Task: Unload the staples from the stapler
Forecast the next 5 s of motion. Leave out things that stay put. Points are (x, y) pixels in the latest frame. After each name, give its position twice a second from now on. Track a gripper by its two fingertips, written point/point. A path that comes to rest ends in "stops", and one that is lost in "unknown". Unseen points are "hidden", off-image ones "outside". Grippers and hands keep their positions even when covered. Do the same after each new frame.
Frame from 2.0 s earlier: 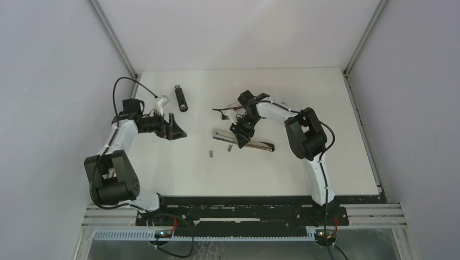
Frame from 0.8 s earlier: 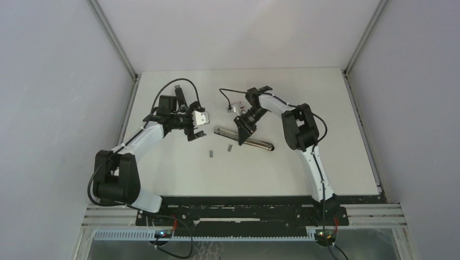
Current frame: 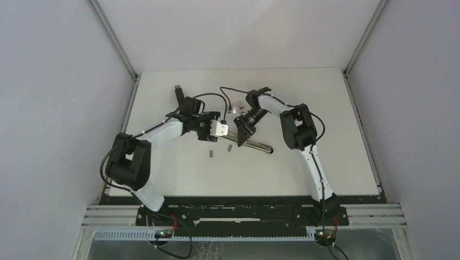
robot's left gripper: (217, 121)/(215, 136) (219, 127)/(216, 141) (222, 128)/(220, 137) (222, 131)/(221, 136) (222, 132)/(222, 134) (222, 132)/(221, 134) (222, 130)/(220, 137) (220, 123)/(218, 137) (192, 108)/(198, 127) (163, 120)/(178, 134) (158, 124)/(176, 136)
robot's right gripper: (240, 146)/(241, 145) (240, 145)/(242, 144) (241, 145)/(242, 144) (241, 145)/(243, 144) (242, 143)/(244, 143) (243, 139)/(247, 137) (246, 134)/(251, 131) (248, 136)/(254, 130) (241, 136)/(247, 125) (235, 140)/(240, 129) (237, 140)/(241, 131)

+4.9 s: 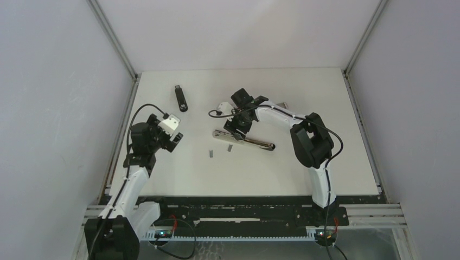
long silver stapler: (244, 140) (244, 140) (247, 138) (252, 136) (266, 129) (268, 121) (270, 116) (274, 112) (288, 108) (296, 101) (298, 100)
robot's right gripper: (237, 139)/(241, 130) (236, 142)/(239, 135) (238, 139)/(239, 136) (246, 133)/(248, 131) (260, 125)/(263, 123) (265, 116)/(268, 115) (262, 106)/(265, 106) (273, 106)/(276, 106) (287, 100)/(290, 100) (296, 94)/(299, 94) (297, 95)/(300, 94)

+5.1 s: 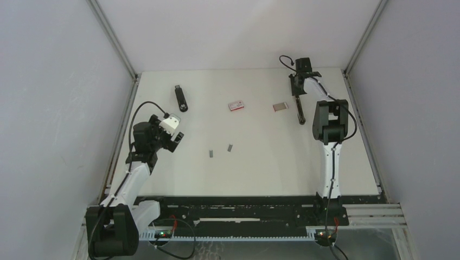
robot's left gripper: (160, 126)/(177, 137) (160, 126)/(177, 137) (160, 126)/(177, 137) (158, 126)/(176, 137) (151, 113)/(170, 124) (152, 88)/(168, 102) (166, 79)/(168, 98) (177, 89)/(172, 106) (184, 92)/(178, 107) (184, 95)/(180, 103) (188, 96)/(185, 103)
robot's right gripper: (296, 94)/(300, 94) (297, 93)/(300, 92) (297, 93)/(300, 93) (294, 94)/(302, 93) (291, 85)/(309, 82) (260, 104)/(275, 96) (263, 114)/(277, 106) (264, 118)/(277, 110) (261, 121)/(274, 112) stops

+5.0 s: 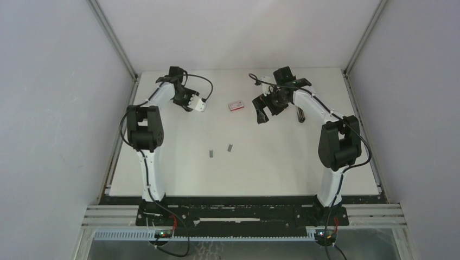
black stapler: (183, 101) (192, 110) (207, 119) (222, 127) (226, 129) (228, 132) (229, 133) stops
robot's left gripper: (188, 97)/(185, 103) (198, 104)/(197, 110) (212, 110)/(213, 117) (225, 112)/(228, 119) (227, 113)/(231, 119) (229, 114)/(233, 120) (228, 114)/(233, 120) (227, 116)/(231, 121) stops
robot's right gripper: (259, 122)/(272, 113) (258, 123)/(271, 114) (258, 126)/(270, 118) (259, 121)/(269, 117) (245, 118)/(253, 121) (242, 119)/(248, 127) (238, 122)/(243, 130) (238, 126)/(243, 133) (233, 127)/(237, 134) stops

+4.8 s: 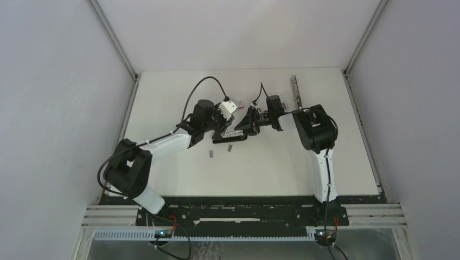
robot's left gripper: (227, 117)/(232, 123) (225, 118)/(230, 123) (222, 115)/(228, 120) (209, 110)/(216, 115) (193, 113)/(201, 118) (201, 110)/(210, 120) (236, 118)/(238, 130) (241, 121)/(242, 133) (240, 126)/(240, 134) stops

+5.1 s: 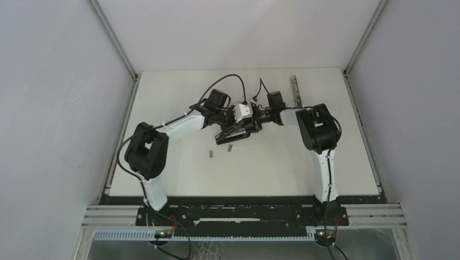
robot's left gripper: (238, 125)/(239, 131) (236, 125)/(238, 131) (235, 125)/(237, 130) (234, 125)/(237, 130) (236, 123)/(238, 129) (233, 124)/(235, 129) (220, 122)/(222, 128) (208, 125)/(211, 130) (204, 126)/(206, 132) (191, 137)/(192, 140) (193, 126)/(195, 133)

